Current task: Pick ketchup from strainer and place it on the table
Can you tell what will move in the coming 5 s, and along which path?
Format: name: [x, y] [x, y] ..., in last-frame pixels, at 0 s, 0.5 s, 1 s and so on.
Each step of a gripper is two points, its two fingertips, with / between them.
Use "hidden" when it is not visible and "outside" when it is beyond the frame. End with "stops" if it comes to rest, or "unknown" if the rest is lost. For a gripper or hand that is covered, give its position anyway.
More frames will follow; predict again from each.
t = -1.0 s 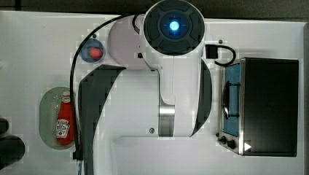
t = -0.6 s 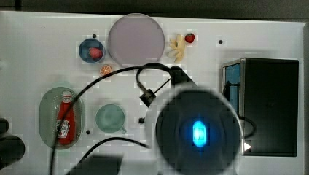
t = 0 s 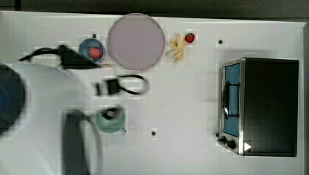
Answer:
red ketchup bottle: hidden [65, 120] [65, 120] [65, 120] [65, 120] [62, 121] [56, 122] [39, 119] [28, 117] hidden hidden
gripper: [110, 106]/[80, 88] [60, 120]/[32, 114] [48, 118]/[22, 118] [65, 121]/[43, 121] [73, 119]/[52, 119] [71, 120]/[56, 119] [58, 127]/[43, 124] [31, 133]/[13, 131] [45, 105]/[25, 102] [107, 83]/[89, 77] [160, 79]/[143, 74]

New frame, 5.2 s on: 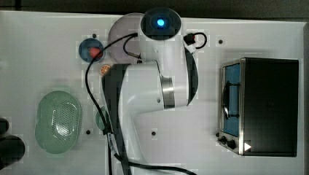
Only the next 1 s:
gripper: [168, 80]/[151, 76] [170, 97]/[156, 93] [167, 104]/[147, 99]

